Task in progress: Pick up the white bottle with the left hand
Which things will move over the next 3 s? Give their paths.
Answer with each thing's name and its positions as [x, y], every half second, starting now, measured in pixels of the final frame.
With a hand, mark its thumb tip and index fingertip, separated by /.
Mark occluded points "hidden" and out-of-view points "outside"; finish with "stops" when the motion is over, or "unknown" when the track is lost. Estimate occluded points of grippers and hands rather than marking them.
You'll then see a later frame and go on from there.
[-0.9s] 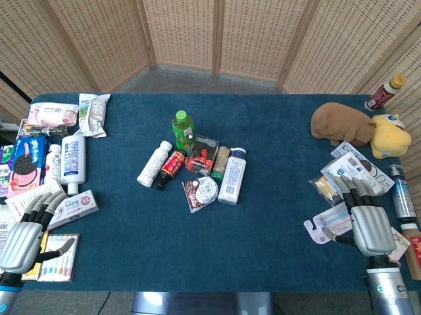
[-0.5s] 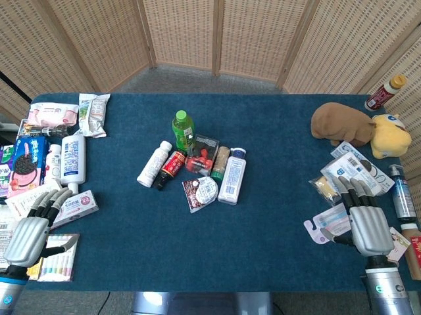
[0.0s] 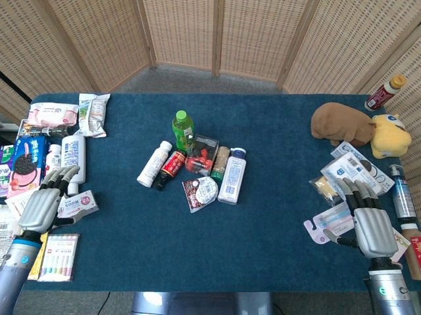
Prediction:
white bottle: [154, 164] [154, 164] [153, 163] [151, 158] [151, 158] [141, 152] [135, 148]
left hand: [86, 211]/[80, 167] [133, 186]/[130, 148] [150, 179]/[145, 144] [138, 173]/[130, 138] [149, 174]/[143, 141] [137, 167]/[134, 141] [130, 163]/[129, 140]
right hand: [324, 230]/[337, 179] [335, 234]/[352, 183] [338, 237]/[358, 186] [338, 239]/[359, 187] [340, 244]/[362, 191] [338, 243]/[359, 190] [337, 242]/[358, 189]

